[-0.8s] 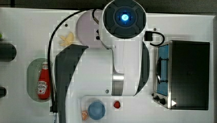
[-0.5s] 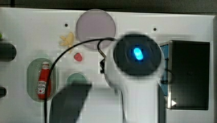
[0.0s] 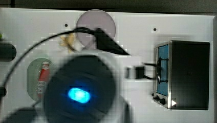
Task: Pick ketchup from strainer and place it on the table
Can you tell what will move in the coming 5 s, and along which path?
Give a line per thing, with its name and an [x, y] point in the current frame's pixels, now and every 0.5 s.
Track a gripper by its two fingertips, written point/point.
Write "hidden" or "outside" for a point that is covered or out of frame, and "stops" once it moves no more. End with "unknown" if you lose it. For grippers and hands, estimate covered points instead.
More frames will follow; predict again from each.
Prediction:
red ketchup bottle: [44, 82] [44, 82] [44, 82] [44, 82] [44, 82] [44, 81] [44, 80] [42, 81] [39, 83] [50, 68] [72, 50]
gripper: [113, 76]/[92, 58] [64, 79]/[44, 72] [34, 87]/[14, 85] [34, 85]/[15, 86] [49, 94]/[33, 94] [50, 90]/[35, 90] [47, 87]/[36, 87] [47, 87]/[36, 86] [39, 93]/[27, 91] [40, 81]/[27, 79] [71, 59]/[58, 54]

